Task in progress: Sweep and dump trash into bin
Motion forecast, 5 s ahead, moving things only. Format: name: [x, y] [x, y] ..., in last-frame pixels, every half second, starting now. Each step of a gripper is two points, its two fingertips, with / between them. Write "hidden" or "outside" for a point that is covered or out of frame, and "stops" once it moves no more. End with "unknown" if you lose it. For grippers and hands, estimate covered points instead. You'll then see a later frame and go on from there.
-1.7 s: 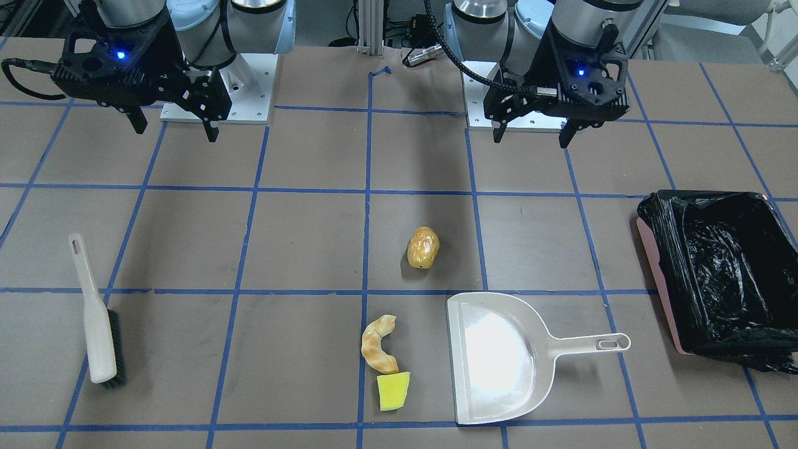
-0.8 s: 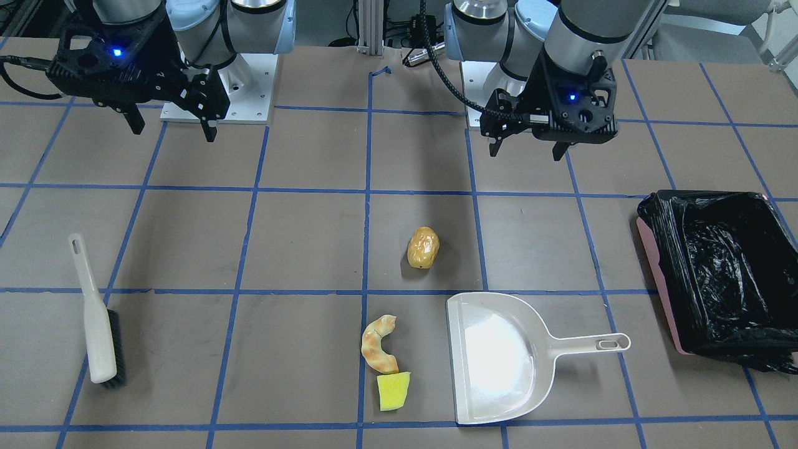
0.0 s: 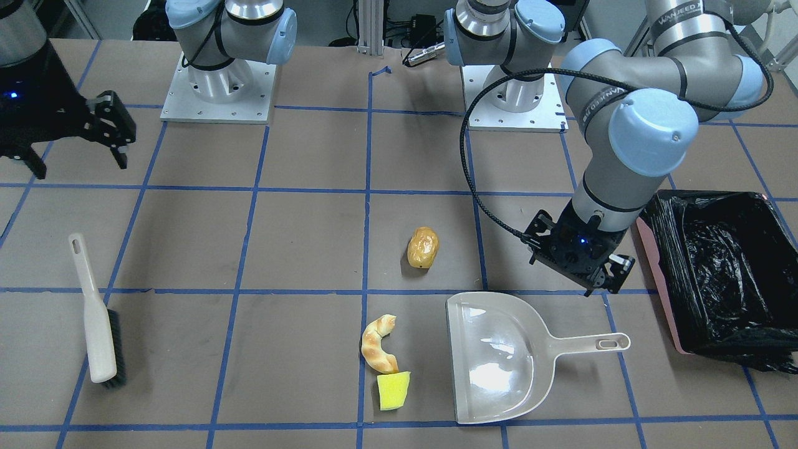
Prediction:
white hand brush with black bristles: [97, 324] [97, 324] [97, 324] [97, 324] [97, 324] [97, 324] [102, 327] [115, 336] [128, 344] [162, 349] [247, 345]
robot's left gripper: [583, 291]/[533, 262] [598, 349]/[566, 302] [599, 379]/[571, 331] [585, 387]/[562, 338] [584, 384]/[565, 337] [588, 372]/[577, 329] [583, 359]/[578, 339] stops
robot's right gripper: [124, 168]/[49, 176] [59, 214]/outside [74, 255]/[14, 281] [107, 260]/[55, 284] [114, 259]/[64, 282] [113, 257]/[70, 277] [110, 257]/[78, 273] [101, 262]/[87, 269] [98, 269]/[83, 274] [177, 281]/[162, 284] [263, 276]/[249, 277]

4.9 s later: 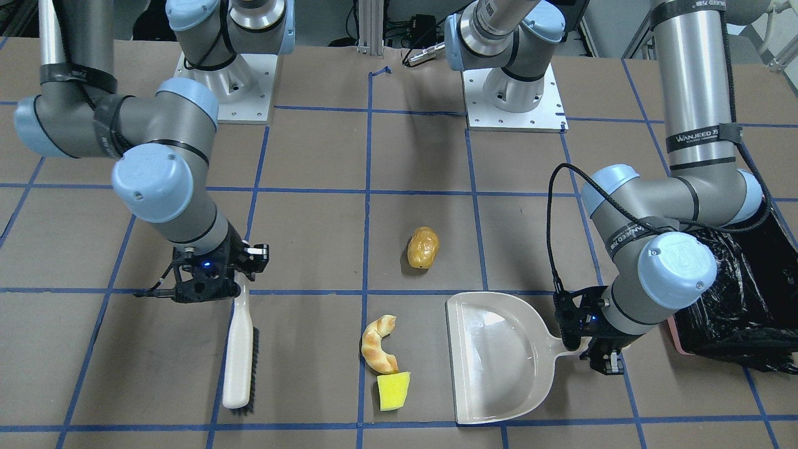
white hand brush with black bristles: [239, 345] [291, 344] [341, 343] [370, 352] [429, 345] [454, 337] [443, 331] [431, 324] [420, 317] [411, 309] [403, 300]
curved croissant: [377, 344] [377, 344] [377, 344] [397, 343] [421, 333] [434, 328] stops
yellow and green sponge piece: [393, 390] [393, 390] [393, 390] [396, 393] [445, 391] [480, 387] [496, 379] [513, 372] [522, 368] stops
robot's right gripper: [252, 277]/[238, 279] [314, 268]/[300, 268] [353, 276]/[339, 276] [379, 288]/[366, 287] [431, 285]/[417, 284] [493, 274]/[480, 274] [510, 256]/[496, 255] [469, 253]/[455, 251] [425, 244]/[411, 241] [418, 245]/[405, 241] [426, 245]/[413, 241]

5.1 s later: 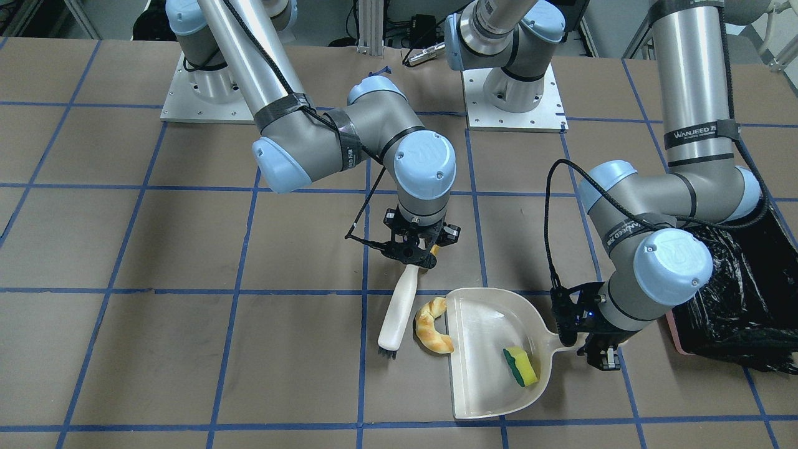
white hand brush with black bristles: [401, 299] [424, 300] [447, 300] [469, 301] [459, 289] [445, 275] [410, 232] [402, 226] [401, 230] [400, 234] [408, 245]
white dustpan: [507, 350] [508, 350] [509, 350] [510, 349] [510, 342] [510, 335] [498, 273] [493, 255] [490, 249] stops
curved croissant: [431, 327] [450, 332] [468, 336] [486, 341] [487, 335] [487, 328] [477, 271] [473, 255] [469, 249] [466, 243] [465, 244]
yellow and green sponge piece: [520, 367] [521, 366] [522, 366] [524, 365] [524, 360] [524, 353] [510, 293] [505, 275] [502, 267] [499, 259] [497, 261]
robot's left gripper: [580, 354]/[576, 337] [581, 353]/[577, 336] [582, 353]/[577, 335] [583, 352]/[579, 335] [583, 352]/[579, 334] [584, 342]/[580, 324] [569, 282]/[566, 266] [556, 235]/[553, 221] [553, 236]/[550, 223] [552, 241]/[549, 227] [550, 244]/[547, 230]
robot's right gripper: [428, 244]/[415, 240] [442, 236]/[429, 232] [463, 230]/[450, 227] [499, 239]/[487, 236] [522, 234]/[508, 230] [488, 218]/[475, 212] [448, 179]/[435, 173] [422, 162]/[409, 158] [413, 168]/[401, 166] [410, 187]/[399, 186] [415, 199]/[403, 197]

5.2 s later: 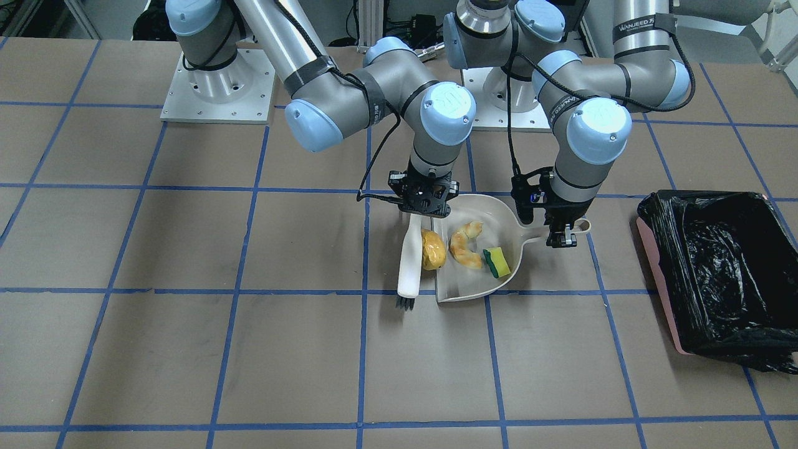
white hand brush with black bristles: [411, 249] [444, 247] [448, 243] [449, 239] [450, 234] [408, 250] [355, 272] [264, 304] [152, 343] [122, 352] [103, 354]
white dustpan: [486, 244] [486, 244] [485, 245] [483, 247] [482, 248] [477, 250] [472, 253] [514, 253] [600, 246] [694, 211] [755, 193]
golden potato: [431, 249] [467, 246] [468, 247] [464, 248] [460, 249] [453, 256] [445, 265] [501, 274] [612, 278] [711, 242] [763, 236]
curved croissant: [464, 244] [485, 241] [485, 241] [483, 241] [481, 242] [476, 244] [470, 246] [510, 244] [592, 234] [690, 199] [741, 196]
yellow and green sponge piece: [496, 262] [505, 261] [504, 261] [502, 262] [500, 263] [497, 265] [494, 268] [540, 267] [631, 257] [728, 216] [777, 204]
robot's left gripper: [549, 245]/[546, 231] [549, 246]/[546, 232] [549, 246]/[546, 233] [549, 247]/[546, 233] [546, 248]/[543, 235] [544, 249]/[541, 235] [539, 251]/[535, 237] [557, 261]/[550, 247] [667, 245]/[657, 229] [771, 199]/[760, 184] outside
robot's right gripper: [424, 205]/[412, 202] [459, 206]/[447, 203] [474, 207]/[462, 205] [466, 205]/[455, 202] [462, 193]/[450, 189] [447, 183]/[435, 179] [386, 194]/[372, 191] [298, 237]/[282, 235] [192, 268]/[176, 267] [157, 289]/[142, 286] [141, 283]/[126, 282]

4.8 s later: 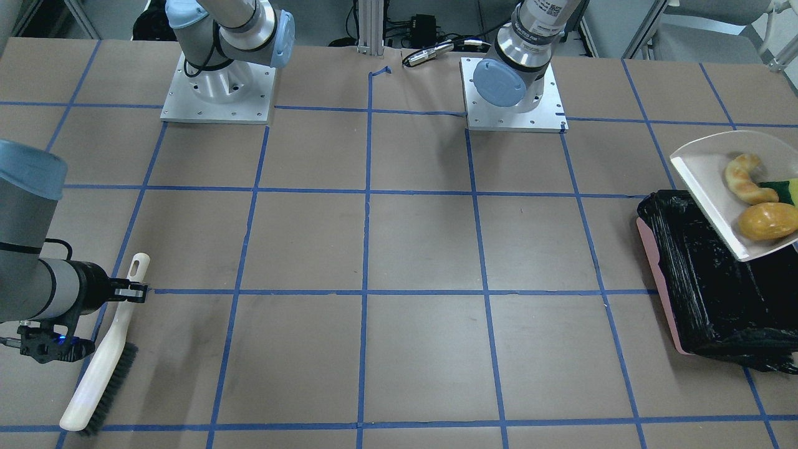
white hand brush with black bristles: [105, 357] [101, 350] [98, 343] [95, 337] stops
white dustpan: [748, 191] [764, 195] [780, 199] [791, 218] [773, 302] [654, 346] [545, 353] [521, 355] [517, 357] stops
golden potato: [768, 222] [756, 255] [743, 288] [733, 314] [731, 313] hidden [732, 313] stops
curved croissant: [746, 180] [736, 218] [726, 257] [718, 288] [717, 288] hidden hidden hidden hidden [718, 288] [718, 288]
yellow and green sponge piece: [783, 192] [768, 219] [754, 246] [742, 268] hidden [743, 269] hidden hidden hidden [743, 269] [743, 269]
robot's left gripper: outside outside outside outside outside [729, 336]/[715, 318] [613, 361]/[607, 343] [587, 366]/[583, 348] [590, 372]/[581, 337] [590, 323]/[563, 272] [603, 213]/[559, 175]
robot's right gripper: [147, 290]/[133, 288] [132, 278]/[118, 277] [128, 275]/[114, 273] [125, 273]/[111, 272] [127, 275]/[113, 273] [136, 277]/[107, 275] [134, 281]/[99, 279] [137, 282]/[91, 279] [138, 282]/[88, 279] [148, 288]/[103, 281] [146, 285]/[99, 278]

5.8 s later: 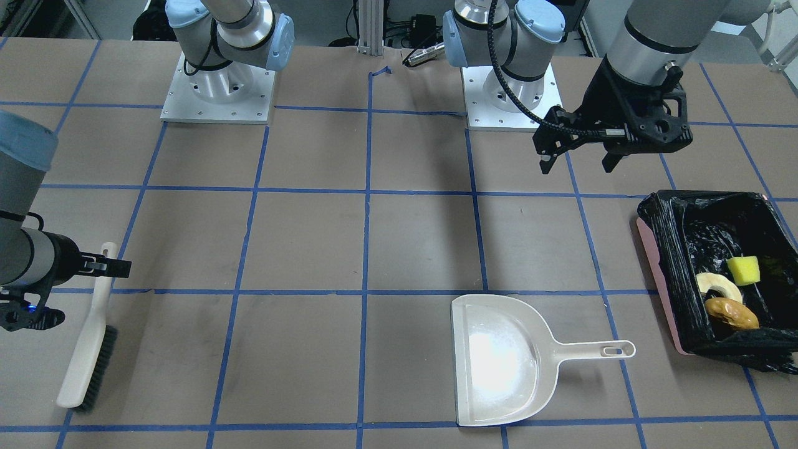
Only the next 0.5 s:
robot's left gripper: [599, 170]/[541, 171] [551, 166]/[494, 168]

